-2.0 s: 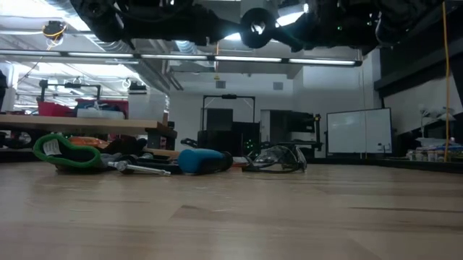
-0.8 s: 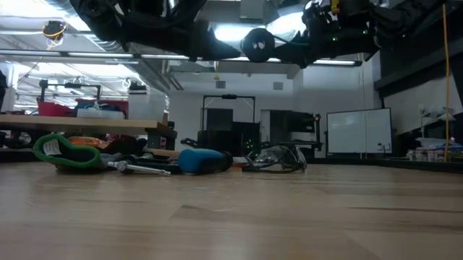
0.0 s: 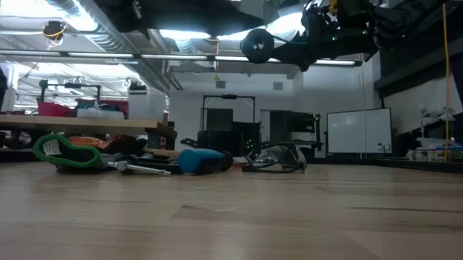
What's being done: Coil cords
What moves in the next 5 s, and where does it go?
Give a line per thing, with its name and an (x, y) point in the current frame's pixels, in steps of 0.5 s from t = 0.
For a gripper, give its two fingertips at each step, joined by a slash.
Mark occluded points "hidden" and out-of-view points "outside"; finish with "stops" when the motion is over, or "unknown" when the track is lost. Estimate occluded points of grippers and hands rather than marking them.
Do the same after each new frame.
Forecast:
black spool: (258, 46) (258, 60) (256, 64) (254, 61) (252, 60) (253, 62) (255, 66) (266, 62) (277, 64) (279, 77) (285, 74)
green cord: (271, 43) (268, 56) (266, 56) (264, 53) (263, 52) (265, 51) (267, 52) (266, 60) (264, 70) (271, 62) (267, 89)
robot's left gripper: (262, 24)/(265, 25) (279, 43)/(282, 49) (279, 49)/(279, 57) (279, 49)/(279, 57) (280, 49)/(281, 53) (282, 44)/(282, 44) (267, 46)/(267, 46) (252, 51)/(252, 51) (272, 64)/(272, 64) (272, 30)/(272, 30) (232, 62)/(232, 62)
robot's right gripper: (270, 57)/(270, 57) (271, 68)/(271, 68) (270, 70)/(270, 70) (269, 68)/(269, 68) (267, 65)/(267, 65) (267, 65)/(267, 65) (270, 72)/(270, 72) (281, 72)/(281, 72) (289, 65)/(289, 65) (292, 81)/(292, 81) (298, 83)/(298, 83)

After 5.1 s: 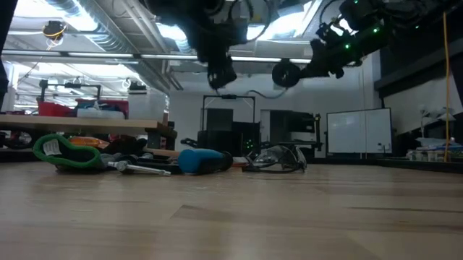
black spool: (286, 74) (288, 67) (286, 75) (284, 83) (287, 94) (293, 81) (299, 69) (297, 81) (298, 93) (300, 97) (295, 70)
green cord: (266, 94) (281, 71) (291, 53) (289, 49) (281, 61) (284, 71) (288, 81) (283, 72) (282, 54) (274, 62) (261, 61)
robot's left gripper: (230, 77)/(230, 77) (293, 45)/(293, 45) (303, 1)/(303, 1) outside outside (200, 38)/(200, 38) (239, 71)/(239, 71) outside outside outside outside
robot's right gripper: (299, 76)/(299, 76) (298, 72)/(298, 72) (299, 75)/(299, 75) (295, 85)/(295, 85) (297, 95)/(297, 95) (314, 60)/(314, 60) (319, 53)/(319, 53) (308, 86)/(308, 86) (311, 95)/(311, 95) (315, 102)/(315, 102) (312, 95)/(312, 95)

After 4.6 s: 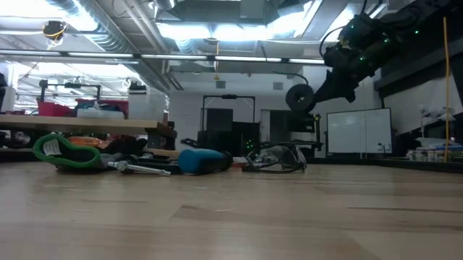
black spool: (300, 98) (294, 63) (287, 28) (287, 9) (293, 22) (292, 59) (300, 88) (313, 109) (320, 118) (319, 115) (316, 103)
green cord: (272, 64) (258, 60) (245, 57) (243, 56) (266, 59) (299, 65) (307, 51) (303, 56) (311, 59) (294, 68) (267, 76)
robot's left gripper: outside outside (167, 58)/(167, 58) (185, 71)/(185, 71) (225, 60)/(225, 60) (286, 9)/(286, 9) outside outside outside outside outside
robot's right gripper: (314, 100)/(314, 100) (309, 90)/(309, 90) (295, 43)/(295, 43) (300, 10)/(300, 10) (300, 34)/(300, 34) (302, 65)/(302, 65) (313, 94)/(313, 94) (326, 110)/(326, 110) (334, 117)/(334, 117) (335, 118)/(335, 118) (329, 107)/(329, 107)

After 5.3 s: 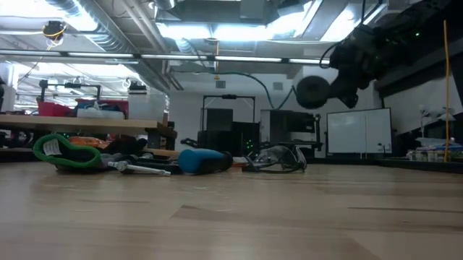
black spool: (313, 92) (302, 48) (313, 33) (324, 18) (338, 12) (343, 35) (341, 24) (341, 14) (334, 11) (315, 19) (303, 17)
green cord: (250, 77) (237, 87) (243, 87) (250, 86) (280, 97) (307, 120) (317, 120) (322, 118) (323, 117) (323, 117) (317, 115)
clear safety glasses: (276, 158) (276, 158) (276, 158) (276, 158) (276, 158) (276, 158) (290, 160) (295, 160) stops
robot's left gripper: outside (155, 42)/(155, 42) (151, 65)/(151, 65) (171, 101)/(171, 101) (207, 103)/(207, 103) (240, 96)/(240, 95) (247, 86)/(249, 73) (264, 30)/(266, 23) (278, 25)/(281, 19) (280, 35)/(282, 29) (280, 32)/(283, 28)
robot's right gripper: (324, 95)/(324, 95) (311, 56)/(311, 56) (318, 38)/(318, 38) (331, 28)/(331, 28) (345, 23)/(345, 23) (352, 42)/(352, 42) (349, 34)/(349, 34) (349, 26)/(349, 26) (342, 19)/(342, 19) (321, 29)/(321, 29) (313, 36)/(313, 36)

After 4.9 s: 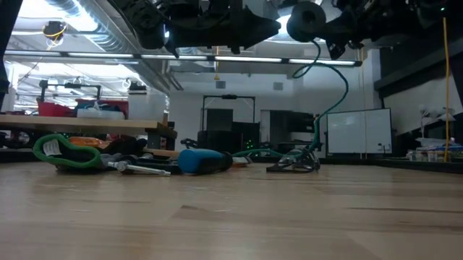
black spool: (306, 21) (292, 1) (289, 0) hidden hidden hidden hidden (292, 1) (286, 5) stops
green cord: (320, 116) (304, 108) (299, 103) (270, 89) (277, 90) (324, 109) (327, 114) (323, 117) (320, 116) stops
robot's left gripper: (280, 31)/(282, 27) (280, 42)/(283, 37) (281, 35)/(283, 29) (281, 28)/(283, 22) (281, 33)/(283, 28) (281, 45)/(283, 41) (281, 46)/(283, 42) (287, 54)/(290, 52) (305, 45)/(310, 43) (301, 72)/(307, 73) (296, 76)/(303, 78)
robot's right gripper: (315, 33)/(315, 33) (306, 9)/(306, 9) (306, 2)/(306, 2) outside outside outside outside (302, 10)/(302, 10) (296, 20)/(296, 20) (297, 11)/(297, 11) (298, 8)/(298, 8)

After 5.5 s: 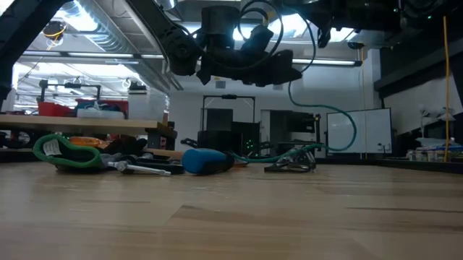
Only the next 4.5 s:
black spool: (288, 1) (289, 5) (293, 1) (293, 0) (294, 1) (305, 36) (302, 56) (299, 76) (296, 94) (291, 100)
green cord: (317, 113) (318, 114) (318, 113) (318, 113) (310, 121) (286, 122) (292, 122) (298, 122) (302, 121) (302, 118)
robot's left gripper: (296, 77)/(302, 77) (296, 80)/(303, 79) (292, 87)/(299, 87) (292, 94)/(299, 94) (290, 100)/(290, 100) (267, 101)/(267, 101) (258, 84)/(258, 84) (274, 57)/(274, 57) (284, 49)/(284, 49) (288, 36)/(288, 36)
robot's right gripper: (298, 11)/(298, 11) (299, 16)/(299, 16) (302, 10)/(302, 10) (303, 7)/(303, 7) (302, 12)/(302, 12) (314, 45)/(314, 45) (328, 83)/(328, 83) (327, 98)/(327, 98) (307, 97)/(307, 97) (301, 105)/(301, 105)

